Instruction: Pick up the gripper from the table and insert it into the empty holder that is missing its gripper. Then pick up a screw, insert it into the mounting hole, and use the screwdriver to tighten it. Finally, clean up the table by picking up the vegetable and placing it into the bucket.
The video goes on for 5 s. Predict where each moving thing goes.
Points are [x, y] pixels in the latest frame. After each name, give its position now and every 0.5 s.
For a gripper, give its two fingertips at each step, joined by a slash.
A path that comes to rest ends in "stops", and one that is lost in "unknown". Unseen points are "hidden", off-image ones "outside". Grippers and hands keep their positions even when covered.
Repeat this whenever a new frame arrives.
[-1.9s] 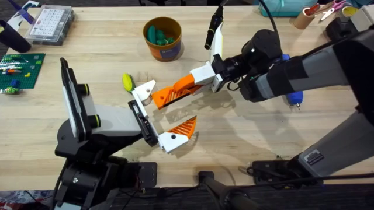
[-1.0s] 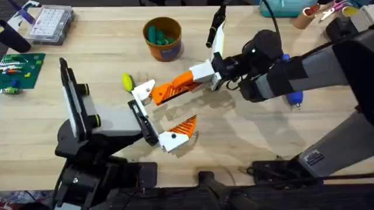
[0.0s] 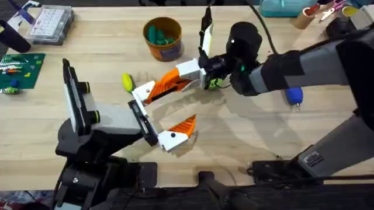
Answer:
robot's right gripper: [164, 84]/[164, 84] [160, 84]/[160, 84] [159, 82]/[160, 84] [157, 78]/[160, 84] [162, 76]/[165, 84] [169, 81]/[171, 88] [170, 85]/[171, 91] [169, 90]/[169, 90] [169, 89]/[169, 89] [173, 93]/[173, 93] [168, 91]/[168, 91]

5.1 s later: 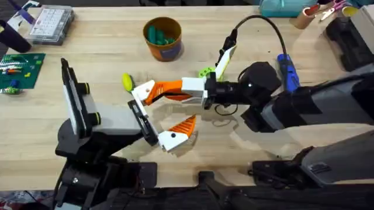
orange gripper finger: [158, 92] [156, 88] [153, 85] [155, 87] [158, 91] stops
robot's left gripper: [177, 89]/[196, 116] [175, 86]/[194, 112] [170, 83]/[192, 107] [174, 85]/[194, 111] [177, 88]/[196, 116] stops
robot's right gripper: [166, 91]/[166, 91] [161, 90]/[161, 90] [156, 87]/[156, 87] [149, 95]/[150, 97] [143, 95]/[149, 105] [147, 94]/[155, 105] [170, 85]/[175, 97] [169, 80]/[171, 91] [171, 89]/[172, 92] [171, 91]/[171, 91] [169, 90]/[169, 90]

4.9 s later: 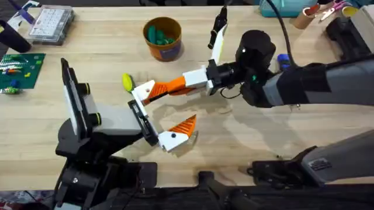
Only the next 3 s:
robot's right gripper: [169, 90]/[169, 90] [168, 88]/[168, 88] [165, 87]/[165, 87] [165, 87]/[165, 87] [165, 87]/[165, 88] [164, 87]/[166, 91] [163, 83]/[168, 91]

